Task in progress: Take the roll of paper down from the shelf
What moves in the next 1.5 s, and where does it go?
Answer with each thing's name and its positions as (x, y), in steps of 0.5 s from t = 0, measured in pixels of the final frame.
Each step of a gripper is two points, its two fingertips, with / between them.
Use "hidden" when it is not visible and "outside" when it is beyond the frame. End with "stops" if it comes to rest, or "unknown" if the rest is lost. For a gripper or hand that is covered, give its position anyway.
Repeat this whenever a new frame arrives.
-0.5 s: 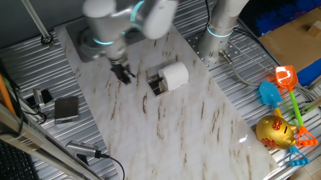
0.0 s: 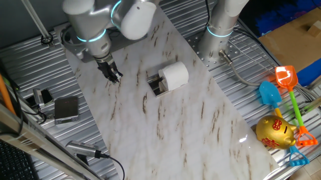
gripper: (116, 84)/(116, 84) (117, 84)/(117, 84) (114, 82)/(114, 82) (102, 78)/(102, 78)

